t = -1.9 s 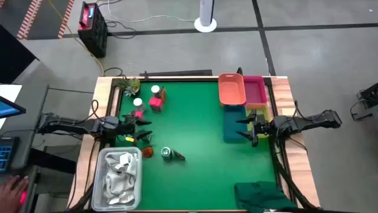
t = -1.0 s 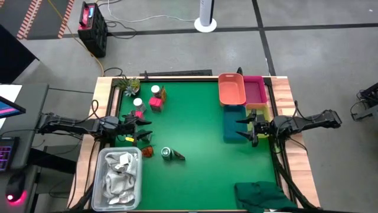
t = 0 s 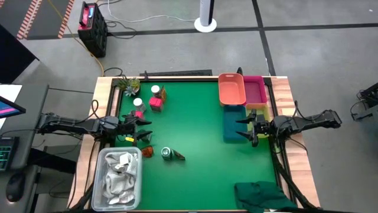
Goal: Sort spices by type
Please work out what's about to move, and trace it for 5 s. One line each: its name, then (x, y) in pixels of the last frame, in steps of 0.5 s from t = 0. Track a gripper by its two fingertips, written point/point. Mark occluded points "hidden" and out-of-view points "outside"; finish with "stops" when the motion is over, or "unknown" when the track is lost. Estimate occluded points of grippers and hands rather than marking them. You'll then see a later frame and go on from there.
robot's left gripper: (152, 124)/(152, 132) (152, 124)/(152, 132) (152, 124)/(152, 132) (152, 124)/(152, 132) (152, 123)/(153, 129) (151, 124)/(153, 130) (151, 118)/(152, 126) (148, 112)/(148, 120) (146, 108)/(146, 117) (143, 103)/(145, 112) (143, 103)/(145, 111)
robot's right gripper: (236, 132)/(236, 122) (236, 132)/(236, 122) (236, 132)/(236, 122) (236, 132)/(236, 122) (236, 131)/(236, 121) (236, 130)/(236, 120) (235, 124)/(237, 115) (232, 119)/(235, 108) (210, 129)/(211, 117) (186, 156)/(186, 142) (179, 158)/(180, 145)

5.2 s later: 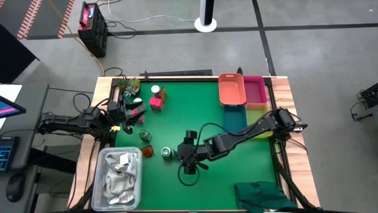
dark brown spice packet: (178, 156) (178, 156) (178, 156) (179, 153) (179, 150) hidden hidden (225, 98) (226, 94) (228, 89) (228, 87)
robot's right gripper: (178, 160)/(179, 147) (179, 157)/(181, 146) (178, 160)/(180, 152) (179, 152)/(179, 151) (184, 147)/(184, 147) (193, 130)/(193, 130) (207, 108)/(207, 108) (228, 85)/(228, 85) (230, 78)/(230, 78) (228, 81)/(228, 81) (227, 81)/(228, 80)

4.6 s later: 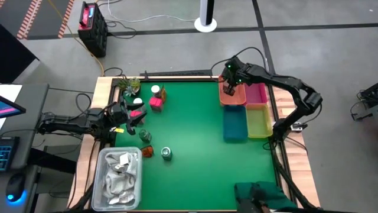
robot's right gripper: (229, 81)/(229, 80) (227, 81)/(227, 81) (232, 84)/(234, 77) (227, 79)/(230, 70) (194, 94)/(195, 84) (169, 102)/(169, 92) (159, 142)/(155, 132) (153, 150)/(150, 141) (168, 154)/(164, 144) (168, 161)/(163, 147) (166, 164)/(162, 149)

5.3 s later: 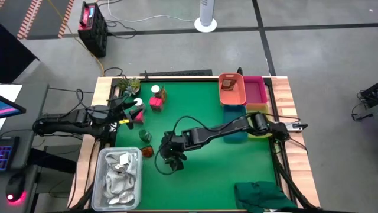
green spice jar with silver lid: (167, 154) hidden hidden hidden hidden hidden hidden (239, 103) (247, 98) (248, 96) (248, 95)
robot's left gripper: (138, 102)/(143, 108) (138, 101)/(143, 108) (139, 101)/(143, 107) (139, 101)/(143, 107) (145, 102)/(149, 110) (147, 103)/(151, 111) (153, 105)/(156, 112) (160, 107)/(163, 115) stops
robot's right gripper: (166, 165)/(163, 150) (167, 167)/(164, 153) (165, 162)/(164, 154) (170, 154)/(169, 146) (176, 138)/(176, 130) (189, 122)/(190, 113) (213, 108)/(217, 100) (239, 88)/(246, 82) (249, 88)/(256, 84) stops

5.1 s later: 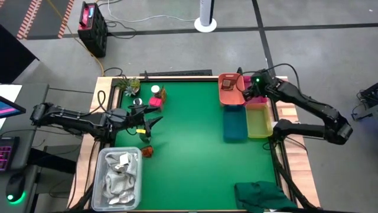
green spice jar with silver lid: (247, 95) (243, 98) (234, 117) (233, 120) (234, 118) hidden hidden hidden hidden hidden hidden
robot's left gripper: (160, 108)/(163, 117) (160, 108)/(163, 117) (160, 108)/(163, 117) (160, 108)/(163, 117) (160, 108)/(163, 117) (157, 105)/(161, 113) (153, 108)/(157, 116) (146, 124)/(148, 132) (146, 127)/(148, 139) (144, 129)/(145, 140) (145, 131)/(146, 139)
robot's right gripper: (248, 88)/(254, 85) (239, 90)/(245, 85) (229, 116)/(231, 109) (228, 121)/(232, 113) (228, 119)/(232, 111) (214, 116)/(217, 107) (190, 128)/(191, 118) (185, 128)/(186, 118) stops

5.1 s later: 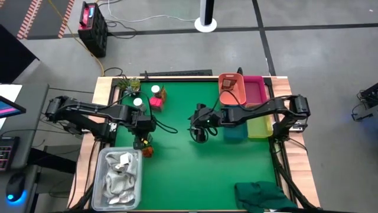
green spice jar with silver lid: (147, 137) (159, 133) (163, 134) (171, 135) (170, 142) stops
robot's left gripper: (146, 131)/(146, 138) (155, 126)/(155, 133) (162, 127)/(162, 134) (166, 131)/(165, 139) (170, 132)/(170, 142) (173, 125)/(171, 137) (166, 119)/(167, 133) (161, 111)/(163, 125) (161, 112)/(164, 126) (161, 111)/(164, 124) (157, 109)/(161, 122)
robot's right gripper: (188, 130)/(188, 120) (195, 127)/(196, 117) (194, 127)/(196, 116) (191, 132)/(192, 121) (190, 137)/(190, 127) (189, 139)/(189, 129) (177, 147)/(177, 136) (167, 150)/(165, 139) (167, 149)/(165, 133) (168, 148)/(166, 133) (166, 150)/(164, 136)

